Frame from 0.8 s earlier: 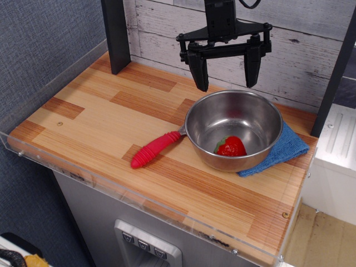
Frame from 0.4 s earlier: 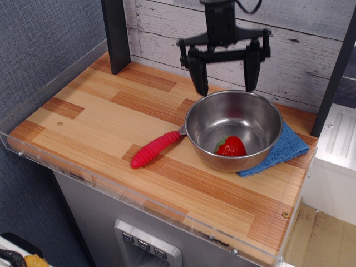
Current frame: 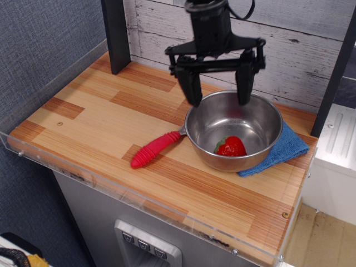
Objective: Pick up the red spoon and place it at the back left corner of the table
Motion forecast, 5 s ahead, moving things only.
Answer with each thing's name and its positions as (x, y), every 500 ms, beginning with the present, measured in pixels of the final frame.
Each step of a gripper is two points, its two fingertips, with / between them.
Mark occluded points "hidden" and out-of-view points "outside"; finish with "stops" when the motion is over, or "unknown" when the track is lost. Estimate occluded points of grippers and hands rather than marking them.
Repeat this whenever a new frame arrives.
red-handled fork (spoon): (166, 142) (166, 142) (166, 142) (166, 142) (167, 142) (167, 143) (168, 145) (158, 139) (155, 123) (180, 97) (153, 63)
black robot gripper: (196, 106)/(244, 104) (160, 128)/(203, 136) (133, 138)/(172, 151) (125, 133)/(162, 144) (136, 141)/(169, 153) (145, 148)/(171, 158) (154, 155)/(172, 162) (141, 152)/(163, 157) (136, 140)/(161, 143) (158, 115)/(186, 118) (134, 78)/(161, 79)

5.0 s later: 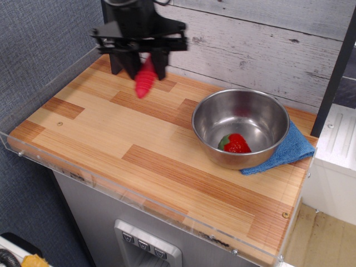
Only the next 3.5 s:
red-handled fork (spoon): (153, 63) (123, 60) (116, 79) (109, 98) (109, 102) stops
black robot gripper: (134, 78)/(161, 79) (106, 76)/(131, 76) (101, 94)/(123, 94) (95, 112)/(116, 112) (93, 118)/(121, 117) (91, 115)/(127, 111) (85, 86)/(122, 81) (106, 67)/(146, 61)

